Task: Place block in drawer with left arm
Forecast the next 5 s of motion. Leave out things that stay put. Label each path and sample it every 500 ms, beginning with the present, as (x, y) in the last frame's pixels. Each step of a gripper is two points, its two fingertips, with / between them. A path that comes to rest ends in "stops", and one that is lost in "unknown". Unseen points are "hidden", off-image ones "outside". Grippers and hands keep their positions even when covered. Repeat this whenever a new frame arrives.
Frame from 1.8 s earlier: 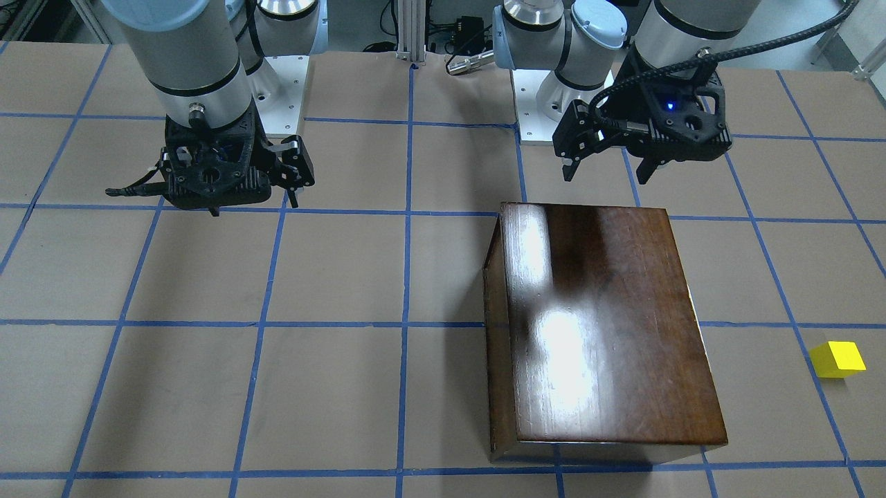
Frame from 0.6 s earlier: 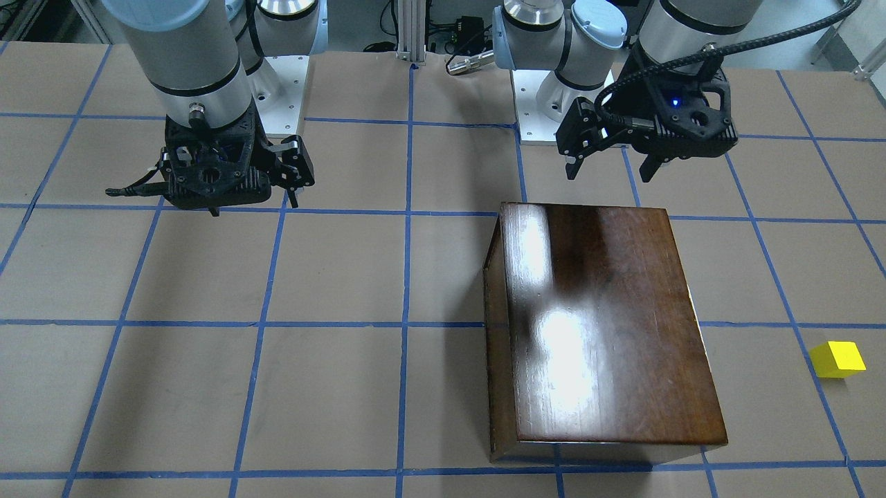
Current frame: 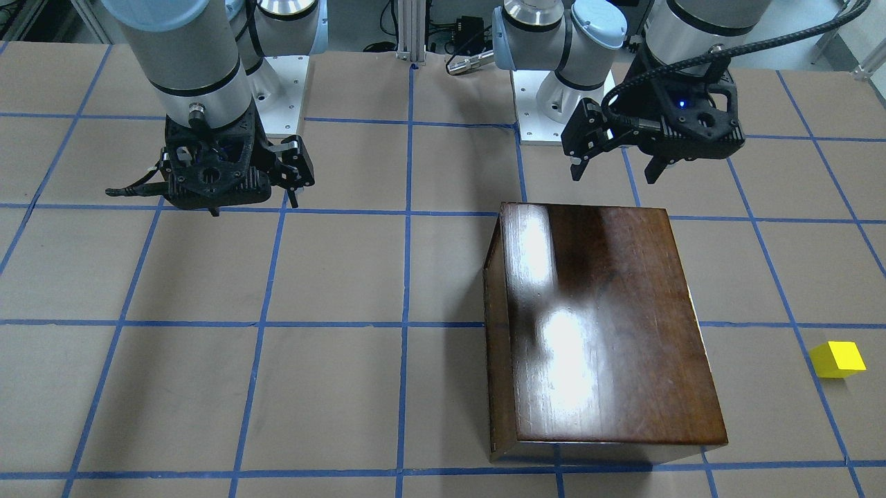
wooden drawer with metal handle: hidden hidden hidden hidden hidden hidden hidden hidden (630, 335) (649, 335) (667, 335)
robot's left gripper: (645, 180)/(577, 176) (730, 200)/(665, 196) (804, 233)/(748, 229) (797, 272)/(746, 262) (757, 305)/(715, 289) (736, 321)/(699, 305) (723, 331)/(689, 317) (719, 336)/(686, 322) (723, 340)/(690, 325) (747, 336)/(714, 323) (783, 321)/(752, 312)

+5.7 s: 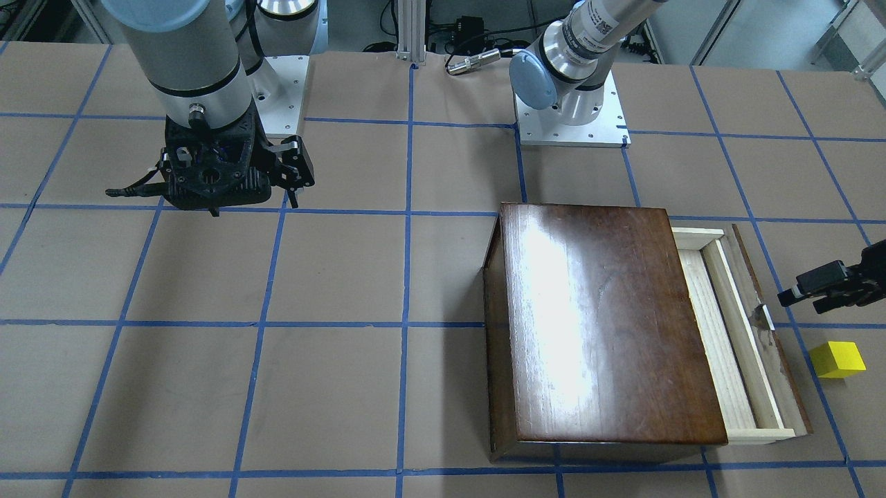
robot's left gripper: (812, 309)/(779, 302) (868, 304)/(826, 299) outside/(842, 301) outside/(855, 298) (880, 366)/(856, 317) (857, 376)/(838, 328) (846, 382)/(828, 335) (835, 383)/(819, 337) (833, 383)/(817, 337) (833, 383)/(816, 337) (830, 376)/(819, 346)

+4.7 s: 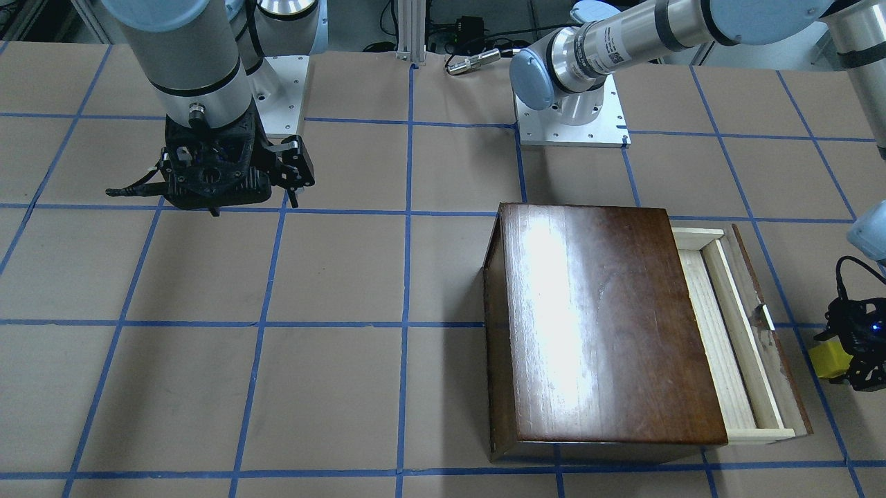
yellow block: (835, 358) (835, 357) (835, 356) (840, 341) (849, 311) (858, 282) (809, 298) (761, 313) (713, 329) stops
robot's left gripper: (834, 383)/(817, 338) (830, 374)/(820, 347) (830, 374)/(820, 348) (840, 373)/(829, 346) (873, 334)/(859, 304) (859, 306)/(842, 273) (761, 332)/(749, 297) (716, 342)/(707, 310) (729, 339)/(712, 283) (755, 260)/(721, 202) (729, 208)/(670, 165)

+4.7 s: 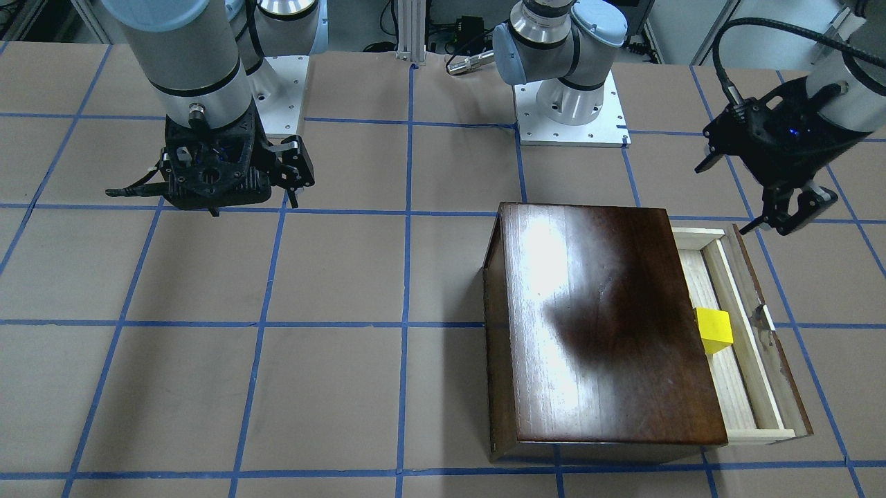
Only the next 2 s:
robot's left gripper: (742, 229)/(700, 174) (729, 200)/(661, 171) (685, 197)/(616, 192) (642, 186)/(575, 183) (635, 182)/(569, 179)

